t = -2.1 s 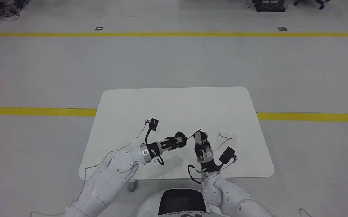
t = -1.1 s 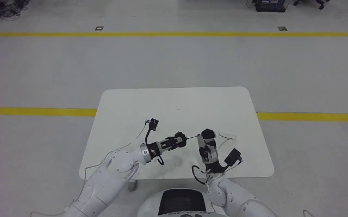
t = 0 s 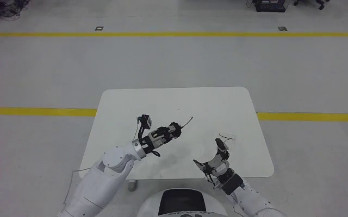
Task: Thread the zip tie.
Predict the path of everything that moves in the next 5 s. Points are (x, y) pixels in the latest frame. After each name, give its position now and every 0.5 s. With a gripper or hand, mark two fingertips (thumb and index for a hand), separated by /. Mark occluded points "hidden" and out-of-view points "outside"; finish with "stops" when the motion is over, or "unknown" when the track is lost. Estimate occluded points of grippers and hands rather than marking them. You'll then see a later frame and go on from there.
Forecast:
black zip tie: (185, 124) (188, 124) (191, 123) (194, 122) (197, 122) (186, 120) (192, 122) (197, 121) stops
robot's left gripper: (179, 126)/(179, 126) (182, 126)/(182, 126) (194, 131)/(194, 131) (194, 131)/(194, 130) (191, 126)/(191, 125) (184, 124)/(183, 124) (187, 126)/(187, 126) (193, 124)/(193, 124) stops
robot's right gripper: (193, 163)/(221, 138) (191, 162)/(221, 138) (193, 158)/(226, 137) (195, 153)/(229, 134) (188, 146)/(224, 126) (185, 144)/(222, 121) (185, 142)/(222, 120) (191, 139)/(227, 119) (193, 135)/(214, 122) (194, 132)/(206, 125) (194, 131)/(204, 124)

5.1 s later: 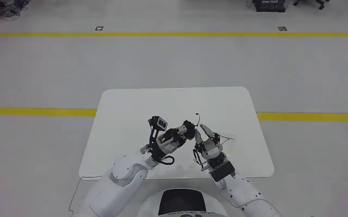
robot's right gripper: (195, 130)/(203, 125) (196, 127)/(200, 125) (196, 127)/(196, 126) (197, 126)/(197, 126) (198, 127)/(199, 126) (199, 127)/(199, 127) (200, 127)/(201, 127) (202, 126)/(203, 126) (204, 126)/(205, 126) (205, 125)/(206, 125) (207, 125)/(207, 125)

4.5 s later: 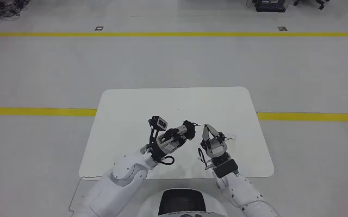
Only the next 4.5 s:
robot's right gripper: (205, 125)/(206, 125) (207, 125)/(207, 125) (208, 124)/(209, 124) (209, 124)/(210, 124) (211, 123)/(211, 123) (213, 122)/(213, 122) (214, 122)/(215, 121) (217, 121)/(217, 121) (205, 126)/(228, 116) (214, 123)/(248, 112)

